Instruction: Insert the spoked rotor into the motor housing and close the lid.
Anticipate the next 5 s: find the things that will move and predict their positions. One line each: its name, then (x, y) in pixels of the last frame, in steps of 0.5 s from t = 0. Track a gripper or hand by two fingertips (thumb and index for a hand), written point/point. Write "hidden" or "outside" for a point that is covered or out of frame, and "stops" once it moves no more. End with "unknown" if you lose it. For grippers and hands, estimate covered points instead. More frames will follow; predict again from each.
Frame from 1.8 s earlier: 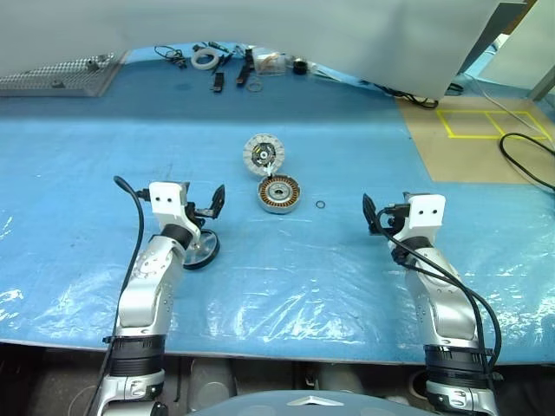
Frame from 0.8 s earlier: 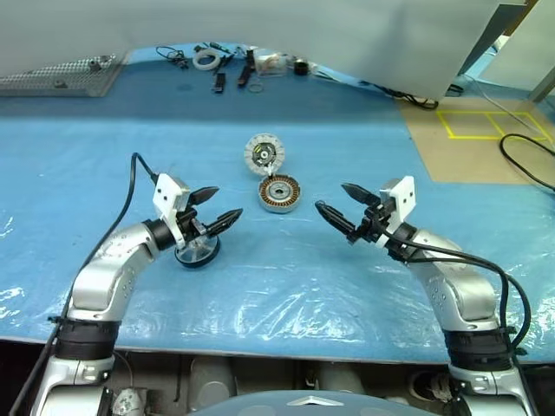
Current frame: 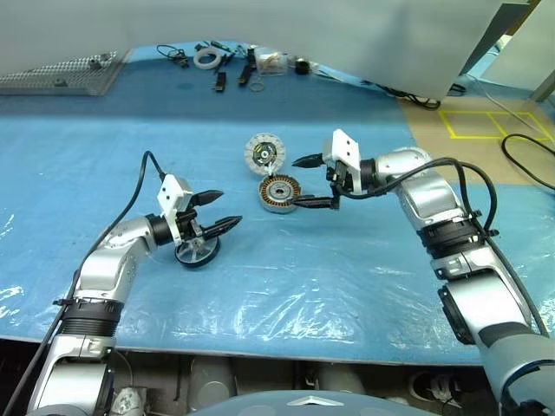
motor housing with copper coils: (279, 194) (279, 194) (277, 193) (277, 193) (279, 201) (283, 213) (291, 233) (291, 249) (279, 249) (276, 251) (275, 251)
round grey lid with circuit board: (265, 154) (265, 154) (263, 153) (263, 153) (264, 160) (264, 170) (271, 187) (270, 202) (259, 204) (258, 205) (261, 203)
left gripper: (224, 192)/(243, 217) (227, 198)/(246, 222) (232, 203)/(251, 226) (233, 205)/(253, 229) (235, 206)/(253, 232) (236, 206)/(253, 235) (242, 209)/(258, 239) (248, 215)/(262, 246) stops
right gripper: (290, 201)/(292, 164) (282, 214)/(281, 179) (280, 218)/(279, 186) (280, 221)/(280, 191) (283, 226)/(283, 199) (288, 232)/(285, 209) (298, 251)/(293, 228) (297, 266)/(292, 244) (282, 265)/(279, 244) (275, 270)/(273, 248) (271, 270)/(272, 248)

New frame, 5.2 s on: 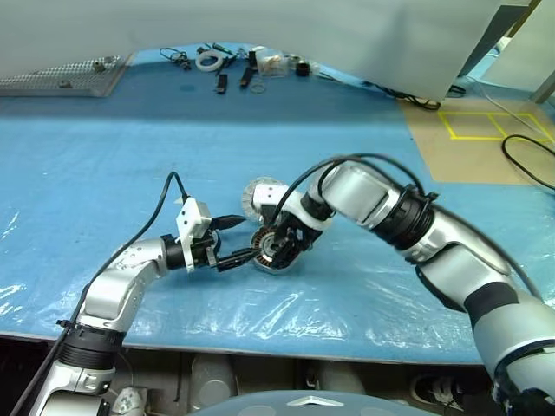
small black ring: hidden hidden hidden hidden (321, 204) (321, 204) (321, 204) (315, 205) (294, 210) (285, 226) (276, 241)
left gripper: (246, 218)/(261, 250) (247, 215)/(261, 247) (245, 213)/(260, 245) (243, 211)/(259, 243) (239, 213)/(254, 244) (239, 215)/(253, 246) (239, 215)/(253, 246) (237, 218)/(251, 249) (230, 222)/(243, 255) (234, 226)/(246, 262) (238, 231)/(249, 269)
right gripper: (271, 267)/(273, 245) (284, 242)/(283, 212) (298, 225)/(305, 203) (303, 216)/(320, 202) (309, 210)/(331, 200) (307, 209)/(330, 199) (316, 206)/(322, 202) (311, 207)/(317, 202) (291, 215)/(295, 207) (283, 230)/(285, 222) (275, 245)/(275, 237)

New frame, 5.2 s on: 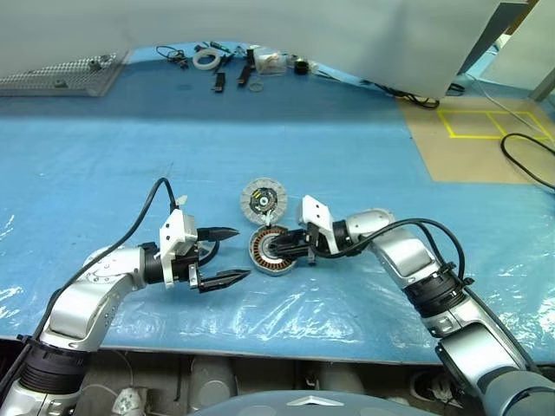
right gripper: (272, 251)/(271, 244) (273, 251)/(271, 242) (273, 250)/(272, 240) (273, 249)/(272, 238) (271, 253)/(271, 238) (271, 254)/(270, 233) (271, 247)/(270, 230) (266, 239)/(266, 234) (265, 238)/(265, 234) (269, 243)/(269, 239) (270, 247)/(270, 243)

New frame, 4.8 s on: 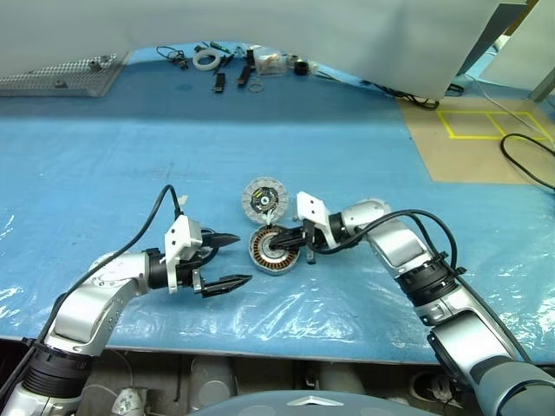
left gripper: (241, 238)/(253, 276) (239, 241)/(251, 279) (239, 238)/(251, 276) (238, 241)/(250, 279) (186, 223)/(203, 256) (164, 197)/(182, 232) (199, 204)/(193, 244) (204, 215)/(184, 251) (208, 217)/(189, 253) (212, 218)/(193, 254) (210, 222)/(187, 257)
right gripper: (270, 246)/(270, 242) (271, 248)/(271, 244) (273, 249)/(273, 245) (275, 217)/(275, 212) (294, 231)/(295, 227) (296, 232)/(297, 229) (304, 255)/(305, 251) (308, 255)/(309, 251) (292, 258)/(293, 254) (277, 261)/(277, 257) (279, 257)/(280, 252)

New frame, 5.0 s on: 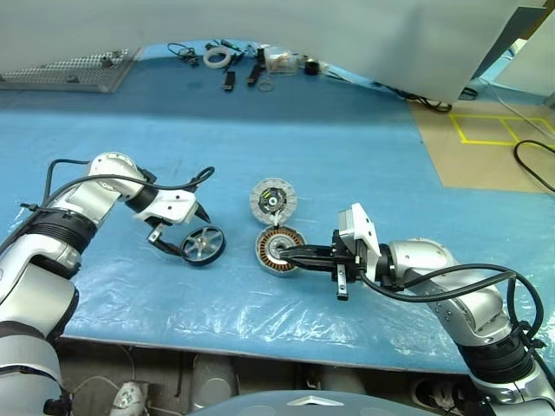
spoked rotor with black rim: (203, 245) (203, 245) (204, 244) (206, 244) (205, 244) (204, 244) (206, 244) (219, 232) (261, 236) (269, 237) (272, 236)
left gripper: (210, 222)/(187, 257) (214, 227)/(192, 262) (212, 224)/(192, 259) (218, 224)/(198, 258) (214, 227)/(195, 256) (211, 231)/(193, 254) (210, 234)/(201, 250) (219, 221)/(211, 239) (259, 222)/(253, 243) (267, 224)/(262, 244) (270, 224)/(265, 243)
right gripper: (279, 257)/(280, 252) (281, 256)/(282, 252) (283, 257)/(284, 253) (282, 261)/(283, 257) (284, 262)/(285, 259) (284, 263)/(285, 259) (290, 266)/(290, 263) (290, 253)/(290, 250) (291, 250)/(292, 246) (312, 248)/(313, 244) (323, 263)/(324, 259)

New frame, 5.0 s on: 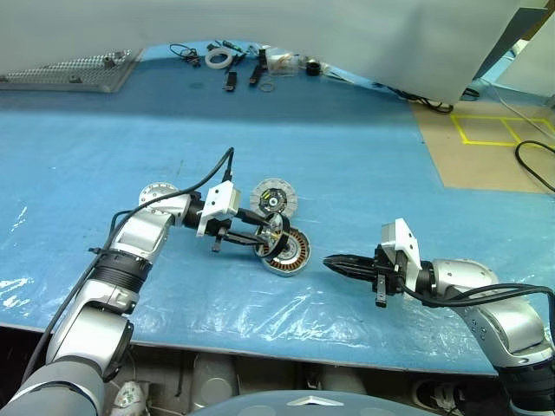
round grey lid with circuit board: (273, 200) (272, 201) (271, 201) (259, 204) (272, 201) stops
spoked rotor with black rim: (272, 236) (279, 236) (280, 241) (272, 239) (280, 239) (275, 239) (279, 241) (283, 247) stops
left gripper: (270, 224)/(265, 243) (276, 225)/(272, 244) (278, 231)/(272, 249) (272, 227)/(266, 245) (279, 227)/(271, 246) (274, 227)/(266, 245) (277, 226)/(269, 247) (279, 218)/(266, 248) (277, 205)/(267, 236) (266, 203)/(262, 233) (248, 192)/(251, 221)
right gripper: (323, 263)/(324, 259) (323, 264)/(324, 260) (323, 265)/(323, 262) (319, 257)/(320, 254) (317, 254)/(317, 250) (313, 250)/(314, 246) (310, 247)/(311, 243) (309, 245)/(310, 242) (309, 245)/(310, 242) (310, 248)/(312, 245) (304, 246)/(305, 243)
human hand: outside outside outside outside outside outside outside outside (515, 257)/(474, 241) (500, 264)/(459, 250) (455, 279)/(453, 276)

